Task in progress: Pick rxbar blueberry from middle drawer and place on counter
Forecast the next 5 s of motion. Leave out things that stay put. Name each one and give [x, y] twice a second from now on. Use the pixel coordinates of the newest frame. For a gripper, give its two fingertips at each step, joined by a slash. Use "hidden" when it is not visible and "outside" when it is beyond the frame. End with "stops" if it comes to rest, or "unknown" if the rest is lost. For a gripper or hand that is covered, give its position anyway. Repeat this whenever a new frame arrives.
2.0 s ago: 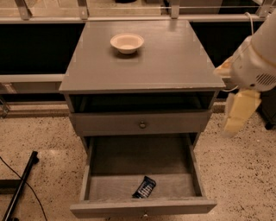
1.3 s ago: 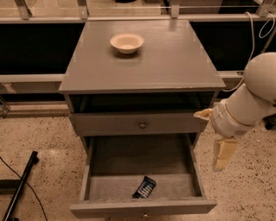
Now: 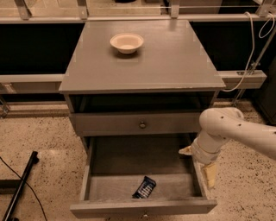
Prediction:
robot gripper with yellow fingers: [179, 152]/[210, 188] [175, 154]/[208, 189] [158, 163]/[192, 194] [138, 171]/[174, 198] [126, 172]/[164, 194] [119, 173]/[157, 190] [113, 175]/[150, 189] [116, 175]/[151, 189] [119, 175]/[154, 189] [122, 174]/[156, 191] [122, 177]/[153, 191]

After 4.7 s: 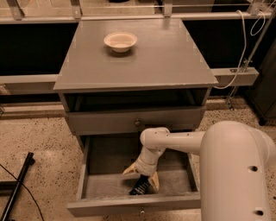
dark blue rxbar blueberry: [141, 186] [141, 186] [141, 186] [141, 186] [140, 186] [144, 181] [157, 175] [169, 161] [165, 133] [162, 104] [152, 84]
robot gripper with yellow fingers: [123, 174]/[157, 191] [121, 178]/[151, 192] [122, 180]/[150, 193] [129, 186]/[149, 193] [132, 185]/[146, 192] [135, 179]/[148, 189] [148, 172]/[161, 183] [158, 158]/[172, 170] [153, 128]/[166, 142] [148, 98]/[161, 115] [141, 77]/[152, 95]

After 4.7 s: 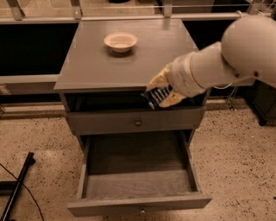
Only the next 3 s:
dark blue rxbar blueberry: [160, 95] [148, 79] [141, 72] [141, 71] [139, 70] [135, 68] [135, 68]
robot gripper with yellow fingers: [147, 88]/[160, 106] [138, 71]/[148, 90] [132, 64]/[141, 83] [132, 63]/[140, 82] [131, 60]/[135, 79] [126, 55]/[128, 76] [126, 47]/[127, 73]

